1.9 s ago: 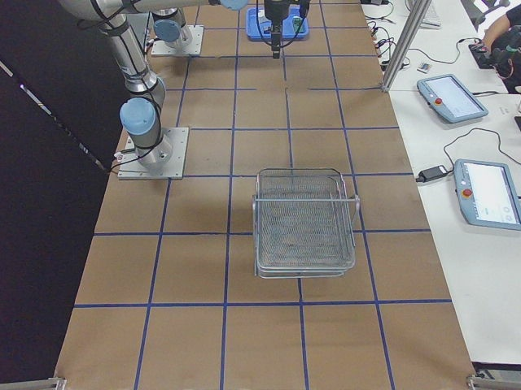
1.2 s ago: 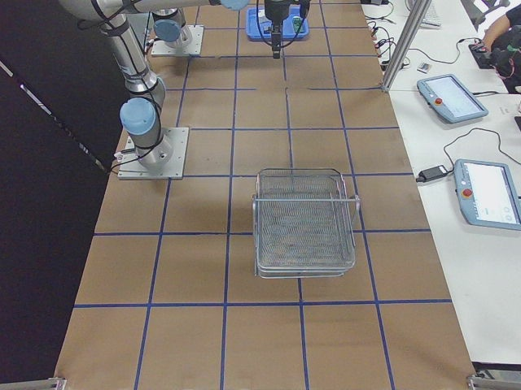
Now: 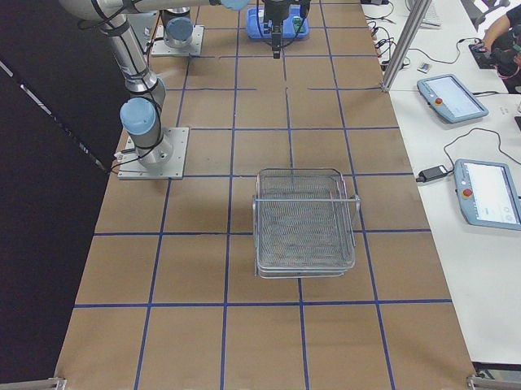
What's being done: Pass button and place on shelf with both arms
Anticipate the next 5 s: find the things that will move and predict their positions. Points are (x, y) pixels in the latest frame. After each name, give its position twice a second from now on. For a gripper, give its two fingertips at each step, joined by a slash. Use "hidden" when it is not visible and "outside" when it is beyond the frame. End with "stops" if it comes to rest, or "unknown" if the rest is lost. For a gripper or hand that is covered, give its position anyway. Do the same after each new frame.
robot's left gripper: (265, 17)/(264, 26) (266, 21)/(265, 29) (266, 23)/(265, 31) (264, 26)/(263, 33) (262, 29)/(261, 33) (264, 24)/(263, 28) (267, 20)/(268, 21) (267, 28)/(270, 24) (258, 36)/(260, 30) (261, 35)/(261, 27) (262, 22)/(262, 12)
robot's right gripper: (278, 41)/(276, 58) (278, 41)/(276, 58) (278, 41)/(276, 58) (278, 41)/(276, 58) (278, 41)/(276, 58) (278, 41)/(276, 58) (278, 42)/(276, 58) (278, 41)/(276, 58) (278, 41)/(276, 58) (279, 43)/(277, 60) (285, 53)/(284, 74)

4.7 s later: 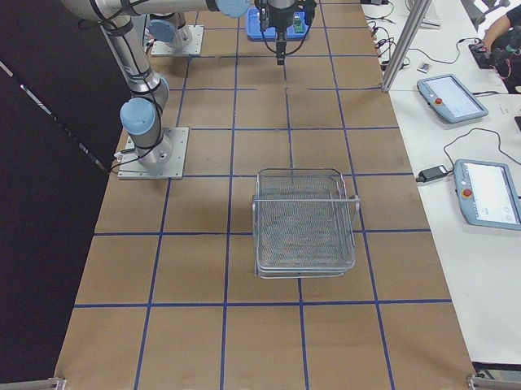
robot's left gripper: (261, 29)/(261, 20) (263, 20)/(263, 9) (266, 23)/(267, 12) (266, 24)/(267, 13) (266, 24)/(267, 13) (266, 24)/(267, 14) (266, 24)/(267, 14) (266, 24)/(267, 13) (266, 27)/(267, 8) (272, 22)/outside (287, 17)/outside
robot's right gripper: (281, 47)/(280, 64) (287, 52)/(285, 75) (286, 29)/(283, 56) (285, 10)/(286, 37) (291, 8)/(292, 34) (287, 10)/(288, 36) (284, 11)/(284, 35) (284, 15)/(283, 26) (284, 14)/(284, 25) (288, 15)/(287, 26) (290, 31)/(291, 42)

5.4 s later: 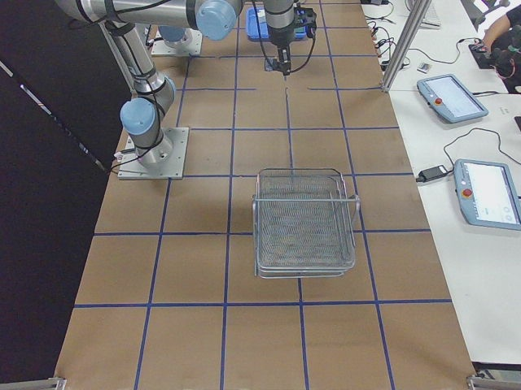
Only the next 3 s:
red-capped push button: (277, 66) (280, 104) (284, 142) (289, 173) (293, 187) stops
robot's left gripper: (288, 24)/(294, 14) (279, 11)/(286, 14) outside outside outside stops
robot's right gripper: (285, 61)/(287, 71) (279, 105)/(280, 114) (287, 146)/(288, 156) (293, 173)/(294, 183) (293, 172)/(295, 190) (291, 146)/(293, 167) (288, 85)/(287, 104)

